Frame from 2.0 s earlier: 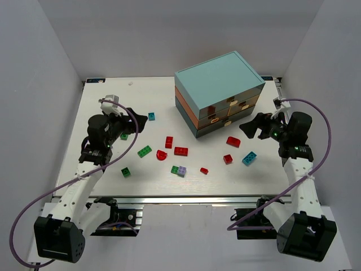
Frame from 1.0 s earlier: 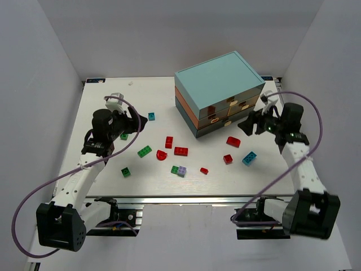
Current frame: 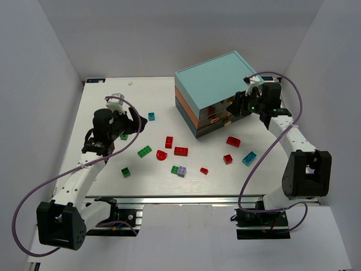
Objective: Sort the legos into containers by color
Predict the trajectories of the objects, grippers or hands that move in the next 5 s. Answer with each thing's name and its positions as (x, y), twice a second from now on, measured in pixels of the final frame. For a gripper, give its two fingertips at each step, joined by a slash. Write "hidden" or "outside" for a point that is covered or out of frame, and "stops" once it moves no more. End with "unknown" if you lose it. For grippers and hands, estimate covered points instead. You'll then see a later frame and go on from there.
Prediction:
wide transparent drawer: (231, 101) (232, 102) (233, 104) (234, 107) (235, 110) stops
robot's left gripper: (132, 120)/(146, 120) (132, 120)/(146, 120) (132, 120)/(146, 120) (132, 120)/(146, 120) (132, 120)/(147, 120) (133, 123)/(148, 122) (135, 131)/(147, 129) (129, 131)/(143, 130) (129, 133)/(144, 133) (130, 135)/(144, 134) (133, 119)/(148, 118)
robot's right gripper: (227, 108)/(234, 106) (226, 107)/(235, 103) (227, 106)/(234, 104) (232, 117)/(239, 114) (235, 123)/(242, 120) (231, 133)/(244, 126) (229, 148)/(230, 147) (227, 156)/(229, 150) (226, 160)/(229, 152) stops

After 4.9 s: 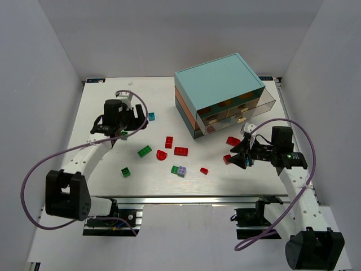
small blue square brick: (151, 116) (151, 116) hidden hidden hidden (181, 109) (205, 111) (215, 116) stops
robot's left gripper: (133, 122)/(147, 122) (139, 116)/(152, 115) (146, 117)/(160, 117) (149, 116)/(155, 116) (148, 112)/(155, 112) (184, 113)/(189, 116) (206, 112)/(211, 115) (206, 106)/(216, 112) (199, 105)/(200, 105) (148, 120)/(163, 126) (143, 120)/(160, 126)
robot's right gripper: (226, 159)/(230, 151) (228, 157)/(231, 149) (229, 155)/(233, 147) (229, 154)/(234, 146) (232, 151)/(234, 147) (235, 145)/(235, 145) (236, 145)/(236, 145) (235, 146)/(238, 143) (238, 145)/(241, 143) (241, 153)/(251, 145) (242, 158)/(251, 146)

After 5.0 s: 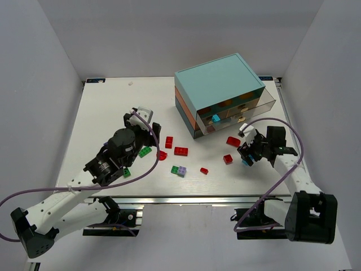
long blue brick: (249, 159) (249, 159) (249, 159) (249, 156) (247, 142) (245, 128) (239, 119) (232, 110) (227, 111) stops
robot's left gripper: (143, 120)/(160, 126) (142, 121)/(159, 126) (143, 121)/(159, 127) (142, 121)/(159, 128) (140, 122)/(157, 128) (140, 122)/(157, 128) (142, 123)/(159, 129) (142, 122)/(159, 129) (142, 122)/(159, 129) (149, 125)/(152, 126) (145, 123)/(158, 128)
robot's right gripper: (242, 157)/(251, 146) (242, 159)/(252, 148) (243, 161)/(254, 151) (244, 162)/(253, 153) (244, 155)/(251, 143) (238, 136)/(245, 122) (226, 111)/(234, 101) (223, 106)/(233, 98) (222, 106)/(234, 98) (238, 110)/(238, 110) (234, 136)/(234, 136)

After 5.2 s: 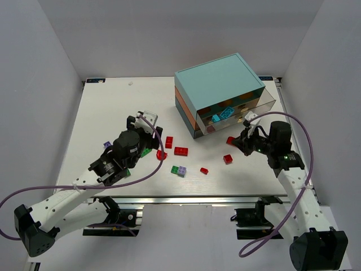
wide transparent drawer: (235, 111) (235, 111) (235, 111) (235, 111) (233, 109) (231, 105) stops
small blue square brick: (216, 118) (216, 118) (216, 118) (216, 118) (214, 115) (210, 110) hidden hidden hidden hidden hidden
long blue brick: (227, 113) (227, 113) (227, 113) (227, 113) (225, 111) (221, 106) hidden hidden hidden hidden hidden
robot's left gripper: (143, 123)/(160, 130) (146, 127)/(162, 136) (147, 133)/(157, 138) (150, 132)/(163, 139) (149, 128)/(163, 135) stops
robot's right gripper: (231, 141)/(231, 141) (232, 141)/(232, 141) (233, 141)/(233, 141) (230, 140)/(230, 140) (226, 121)/(226, 121) (225, 111)/(225, 111) (223, 109)/(223, 109) (219, 129)/(226, 124) (210, 127)/(221, 122) (207, 123)/(216, 120) (210, 126)/(216, 124)

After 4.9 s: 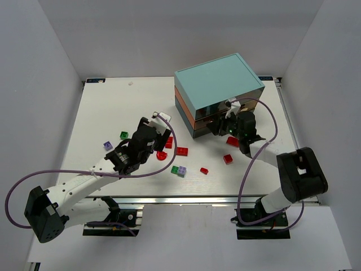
small transparent drawer: (211, 120) (214, 127) stops
red half-round brick: (162, 155) (162, 155) (162, 155) (162, 155) (162, 155) (162, 155) (162, 154) (162, 152) (161, 152) (162, 147) (175, 135)
robot's left gripper: (148, 128)/(162, 135) (148, 128)/(163, 136) (150, 129)/(166, 137) (168, 142)/(170, 143) (158, 148)/(174, 146) (156, 156)/(169, 147) (160, 155)/(168, 148) (157, 156)/(165, 149) (157, 155)/(164, 150) (155, 152)/(163, 148) (171, 137)/(179, 139)
robot's right gripper: (208, 124)/(214, 122) (214, 136)/(220, 133) (212, 144)/(224, 138) (215, 154)/(218, 151) (217, 155)/(223, 143) (224, 146)/(224, 145) (225, 145)/(226, 144) (226, 143)/(226, 143) stops

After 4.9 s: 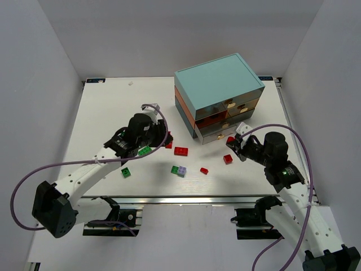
red half-round brick: (169, 136) (196, 130) hidden (210, 130) (210, 130) (210, 130) (210, 130) (210, 130) (210, 130) (210, 130) (208, 127)
red square brick: (228, 159) (228, 159) (228, 159) (228, 159) (228, 159) hidden hidden (226, 156) (222, 143) (217, 129) (217, 127)
robot's left gripper: (165, 138)/(172, 138) (193, 131)/(200, 136) (204, 118)/(211, 123) (203, 114)/(214, 120) (180, 121)/(183, 123) (162, 123)/(174, 131) (161, 122)/(173, 130) (160, 123)/(172, 130) (162, 124)/(174, 132) (165, 128)/(177, 137) (166, 129)/(177, 137)
robot's right gripper: (226, 143)/(227, 143) (231, 139)/(231, 138) (234, 137)/(234, 136) (228, 144)/(237, 133) (229, 152)/(235, 142) (226, 164)/(235, 151) (225, 163)/(232, 154) (226, 163)/(230, 157) (222, 152)/(224, 144) (214, 127)/(218, 121) (213, 125)/(221, 116)

